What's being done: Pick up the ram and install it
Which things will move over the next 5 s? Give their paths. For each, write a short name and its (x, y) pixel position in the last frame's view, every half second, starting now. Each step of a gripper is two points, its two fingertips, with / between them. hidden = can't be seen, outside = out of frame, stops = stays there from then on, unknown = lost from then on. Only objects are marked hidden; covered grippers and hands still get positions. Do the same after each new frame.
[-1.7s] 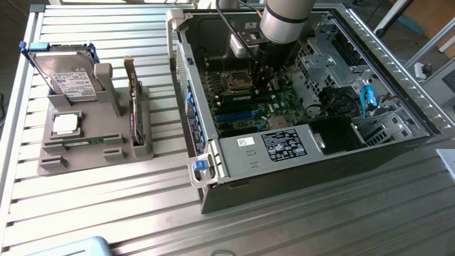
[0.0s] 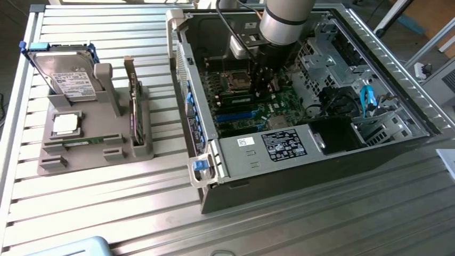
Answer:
gripper: (254, 92)/(257, 98) (255, 92)/(258, 98) (259, 87)/(262, 92) (262, 80)/(265, 85) (266, 75)/(269, 80) (266, 75)/(269, 80) (268, 77)/(268, 77) (266, 74)/(266, 74) (268, 72)/(268, 72) (274, 71)/(274, 71) (274, 71)/(274, 71)

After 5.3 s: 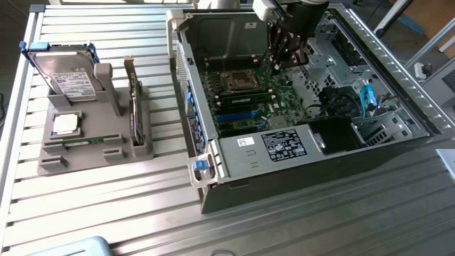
gripper: (274, 71)/(274, 71) (274, 72)/(274, 72) (273, 74)/(273, 74) (272, 77)/(272, 77) (270, 81)/(270, 81) (268, 85)/(268, 85) (268, 88)/(268, 88) (269, 88)/(269, 88) (273, 88)/(273, 88) stops

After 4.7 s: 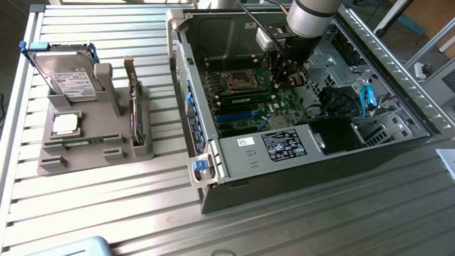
gripper: (274, 89)/(274, 89) (274, 90)/(274, 90) (273, 91)/(273, 92) (273, 92)/(273, 92) (273, 91)/(273, 91) (277, 83)/(278, 83) (275, 83)/(275, 83) (266, 84)/(266, 84) (254, 85)/(254, 86) (240, 88)/(240, 88) (234, 89)/(234, 89)

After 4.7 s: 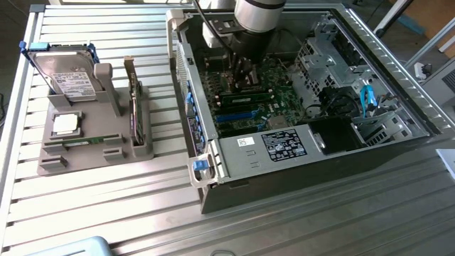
gripper: (235, 89)/(235, 89) (233, 90)/(233, 90) (233, 93)/(233, 93) (232, 94)/(232, 95) (231, 95)/(232, 96) (232, 94)/(232, 94) (233, 90)/(233, 90) (235, 84)/(235, 84) (237, 77)/(237, 77) (239, 68)/(239, 69) (240, 65)/(240, 65)

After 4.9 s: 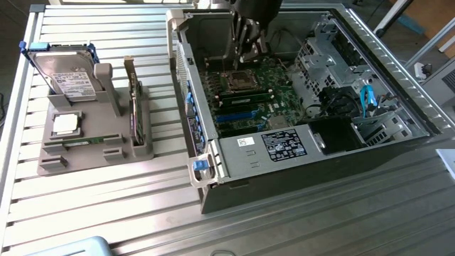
gripper: (240, 65)/(240, 65) (244, 65)/(244, 65) (259, 65)/(259, 65) (274, 64)/(274, 64) (286, 64)/(286, 64) stops

